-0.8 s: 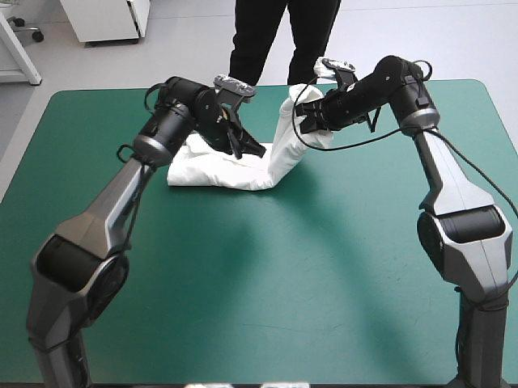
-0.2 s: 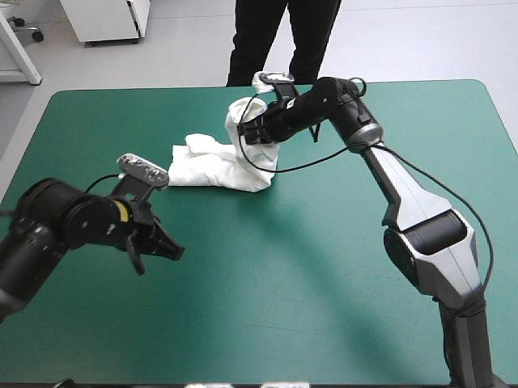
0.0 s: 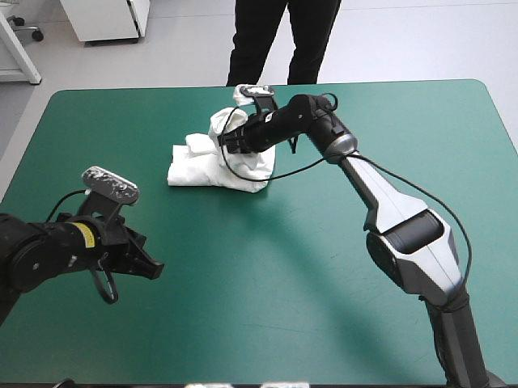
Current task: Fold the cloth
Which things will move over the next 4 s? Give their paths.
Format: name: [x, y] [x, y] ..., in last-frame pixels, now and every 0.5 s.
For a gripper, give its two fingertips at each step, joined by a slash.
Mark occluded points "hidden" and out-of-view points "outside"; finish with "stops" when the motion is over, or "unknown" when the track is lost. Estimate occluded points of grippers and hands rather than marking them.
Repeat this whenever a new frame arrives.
white cloth: [224, 158] [220, 162] [217, 164] [217, 164] [218, 164] [242, 166] [349, 173] [411, 192] [455, 206]
left gripper: [161, 271]/[145, 241] [158, 273]/[142, 243] [158, 274]/[142, 245] [155, 273]/[139, 243] [155, 273]/[139, 243] [155, 273]/[138, 243] [151, 270]/[133, 239] stops
right gripper: [229, 150]/[227, 145] [226, 157]/[218, 153] [230, 160]/[220, 157] [257, 149]/[249, 147] [253, 171]/[254, 163] [280, 174]/[280, 170] [388, 188]/[388, 184] [453, 211]/[453, 207] [500, 228]/[499, 224]

